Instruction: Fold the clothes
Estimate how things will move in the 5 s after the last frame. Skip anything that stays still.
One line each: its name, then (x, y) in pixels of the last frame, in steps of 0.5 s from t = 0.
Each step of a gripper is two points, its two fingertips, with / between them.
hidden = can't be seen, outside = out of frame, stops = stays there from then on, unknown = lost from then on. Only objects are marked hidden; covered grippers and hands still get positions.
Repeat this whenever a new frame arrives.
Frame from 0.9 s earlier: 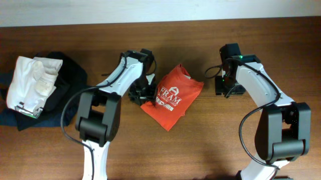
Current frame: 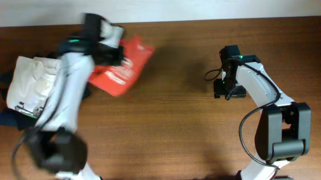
folded red shirt with white logo: (120, 66) (43, 76) (39, 81) (38, 81) (36, 79) stops
robot's left gripper: (131, 61)/(132, 61) (29, 63)/(30, 63) (32, 62)/(40, 55) (27, 65)/(33, 62) outside/(9, 63) (76, 66)/(102, 60) (85, 117)/(111, 115) (78, 127)/(107, 125) (78, 127)/(107, 125) (78, 127)/(107, 125) (80, 113)/(108, 113)
robot's right gripper: (219, 97)/(234, 96) (219, 97)/(234, 97) (219, 98)/(234, 98) (219, 98)/(234, 98) (219, 99)/(235, 99) (204, 102)/(226, 104) (222, 114)/(246, 117) (231, 116)/(258, 117) (230, 107)/(258, 105) (226, 110)/(252, 108) (226, 110)/(252, 108)

